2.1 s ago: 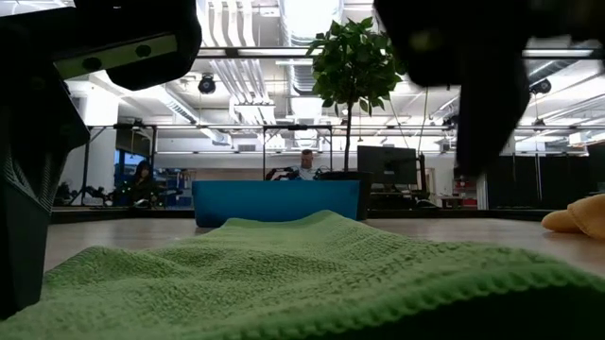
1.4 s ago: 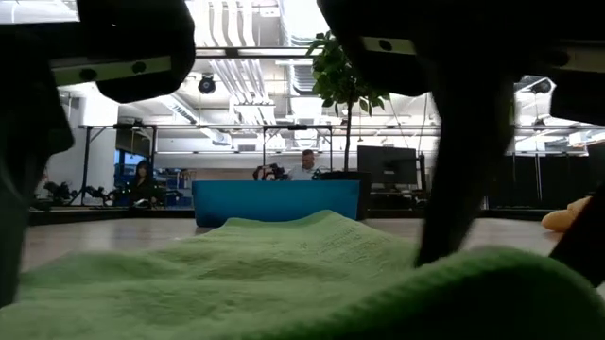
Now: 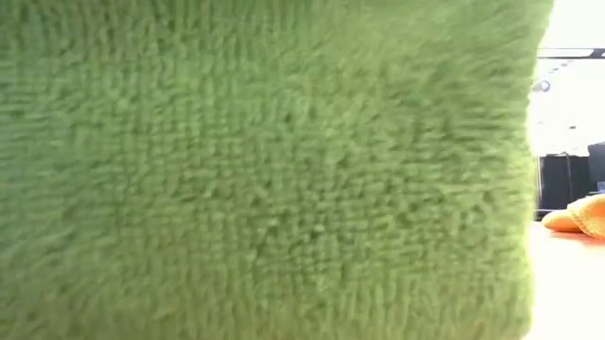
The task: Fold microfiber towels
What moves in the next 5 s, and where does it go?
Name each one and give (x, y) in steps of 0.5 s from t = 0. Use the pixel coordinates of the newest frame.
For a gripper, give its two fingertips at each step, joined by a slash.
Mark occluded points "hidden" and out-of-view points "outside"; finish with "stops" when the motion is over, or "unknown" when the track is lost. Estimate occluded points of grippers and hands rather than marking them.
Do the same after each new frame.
green microfiber towel: (265, 170) (260, 170) (256, 182) (246, 219) (242, 236) (245, 235) (239, 222) (233, 217) (230, 224) (237, 224) (241, 228)
robot's left gripper: outside outside (105, 62)/(105, 62) (204, 142)/(204, 142) (240, 162)/(240, 162) (238, 183)/(238, 183) (238, 136)/(238, 136) (218, 155)/(218, 155) (227, 165)/(227, 165) (249, 171)/(249, 171) (260, 199)/(260, 199)
robot's right gripper: outside (479, 80)/(479, 80) outside (388, 43)/(377, 101) (331, 28)/(327, 92) outside/(298, 52) (286, 33)/(291, 85) (314, 187)/(323, 193) (299, 261)/(299, 261) (292, 256)/(292, 256) (293, 257)/(293, 257)

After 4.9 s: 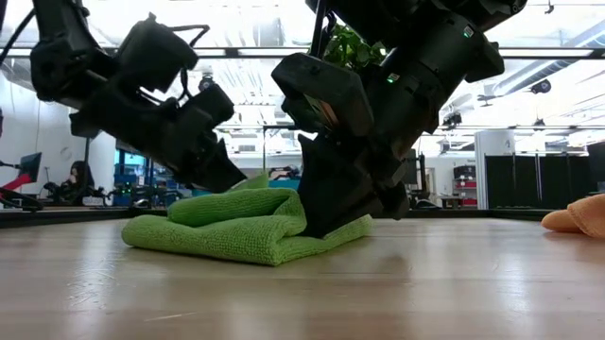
green microfiber towel: (241, 228) (242, 229) (261, 224) (261, 226) (261, 227) (261, 228) (261, 228) (261, 228) (261, 227) (264, 226) (271, 225)
robot's left gripper: (259, 194)/(259, 194) (259, 207)/(260, 206) (252, 170)/(253, 165) (248, 179)/(249, 175) (266, 198)/(269, 195) (247, 187)/(248, 184) (211, 180)/(215, 174) (181, 192)/(186, 182) (166, 205)/(169, 195) (157, 213)/(158, 202) (155, 214)/(155, 202)
robot's right gripper: (293, 257)/(293, 257) (293, 258)/(294, 258) (319, 236)/(319, 236) (309, 217)/(310, 217) (355, 188)/(356, 188) (350, 161)/(351, 162) (233, 77)/(234, 80) (196, 157)/(217, 166) (204, 216)/(217, 206) (213, 185)/(213, 185) (282, 181)/(282, 181)

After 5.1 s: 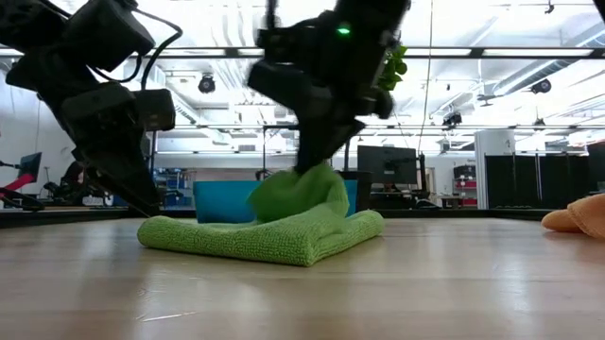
green microfiber towel: (272, 225) (297, 227) (301, 229) (301, 229) (297, 233) (311, 234) (311, 234) (311, 234) (311, 234) (311, 235) (330, 235)
robot's left gripper: (156, 213)/(156, 201) (156, 213)/(156, 202) (156, 213)/(159, 199) (223, 154)/(219, 129) (285, 218)/(286, 217) (289, 181)/(289, 181) (263, 193)/(263, 193) (216, 159)/(215, 159) (248, 173)/(206, 187) (259, 202)/(223, 225) (266, 230)/(237, 250)
robot's right gripper: (300, 175)/(300, 175) (354, 188)/(354, 188) (367, 210)/(368, 210) (379, 179)/(391, 182) (351, 205)/(351, 205) (357, 192)/(357, 192) (383, 149)/(383, 149) (394, 131)/(392, 135) (391, 160)/(363, 172) (396, 272)/(375, 253) (406, 268)/(396, 259)

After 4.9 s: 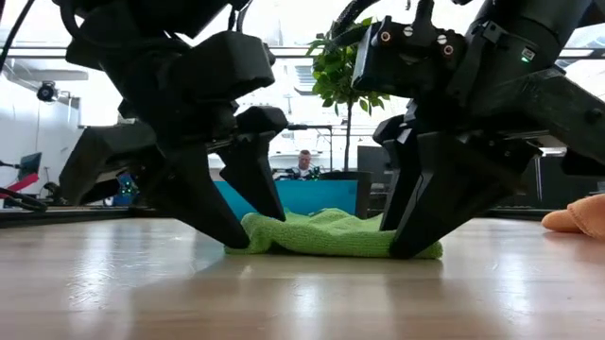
green microfiber towel: (331, 235) (327, 235) (331, 231) (336, 233) (333, 231) (329, 235) (326, 237) (334, 224) (348, 201) (357, 181) (348, 149)
robot's left gripper: (269, 239)/(235, 264) (240, 223)/(196, 240) (267, 223)/(245, 246) (256, 237)/(241, 254) (288, 173)/(281, 177) (292, 190)/(272, 200) (249, 269)/(228, 279) (232, 215)/(232, 215) (215, 85)/(215, 84) (247, 111)/(247, 111) (213, 56)/(213, 56)
robot's right gripper: (406, 269)/(392, 257) (400, 261)/(397, 259) (402, 259)/(400, 257) (408, 260)/(405, 258) (408, 260)/(405, 258) (408, 259)/(405, 257) (411, 259)/(408, 258) (435, 187)/(430, 188) (520, 71)/(510, 80) (499, 128)/(492, 135) (554, 35)/(544, 48)

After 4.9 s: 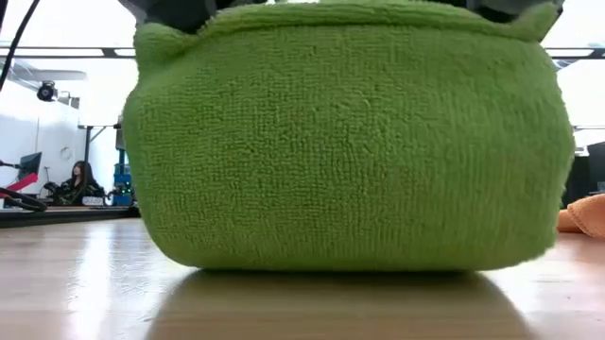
green microfiber towel: (348, 140) (349, 187) (351, 222) (352, 234) (348, 236) (344, 235) (342, 234) (342, 236) (343, 237) (344, 238) (334, 197)
robot's left gripper: (188, 32)/(188, 32) (273, 110)/(272, 110) (274, 141)/(274, 141) (264, 199)/(260, 197) (266, 219)/(253, 212) (254, 127)/(231, 119) (251, 121)/(220, 118) (257, 120)/(218, 111) (235, 281)/(173, 315) (224, 303)/(201, 324) (226, 261)/(224, 262)
robot's right gripper: (550, 6)/(539, 21) (528, 162)/(522, 169) (475, 189)/(471, 194) (456, 213)/(452, 218) (401, 195)/(397, 211) (404, 82)/(395, 99) (501, 55)/(453, 104) (470, 194)/(393, 195) (505, 309)/(418, 264) (470, 294)/(418, 252) (441, 251)/(438, 249)

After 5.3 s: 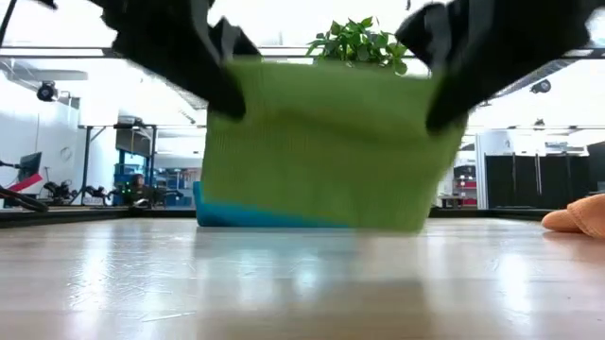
green microfiber towel: (328, 146) (326, 46) (322, 64) (292, 111) (273, 139) (267, 163) (267, 171) (270, 174) (271, 174) (272, 173) (285, 171)
blue plastic bin: (276, 203) (276, 203) (276, 203) (276, 203) (276, 203) (276, 203) (276, 203) (276, 203) (284, 203) (293, 203) (293, 203)
robot's left gripper: (245, 120)/(243, 119) (268, 24)/(267, 23) (269, 48)/(269, 47) (250, 108)/(251, 107) (240, 129)/(240, 129) (242, 142)/(242, 143) (232, 172)/(231, 173) (234, 180)/(234, 180) (229, 162)/(229, 162) (234, 173)/(234, 173) (250, 155)/(250, 155)
robot's right gripper: (427, 136)/(425, 136) (387, 3)/(386, 4) (382, 50)/(381, 51) (333, 95)/(333, 95) (303, 128)/(303, 129) (298, 143)/(298, 142) (300, 172)/(301, 172) (303, 179)/(304, 179) (302, 167)/(302, 167) (306, 175)/(306, 176) (310, 161)/(311, 161)

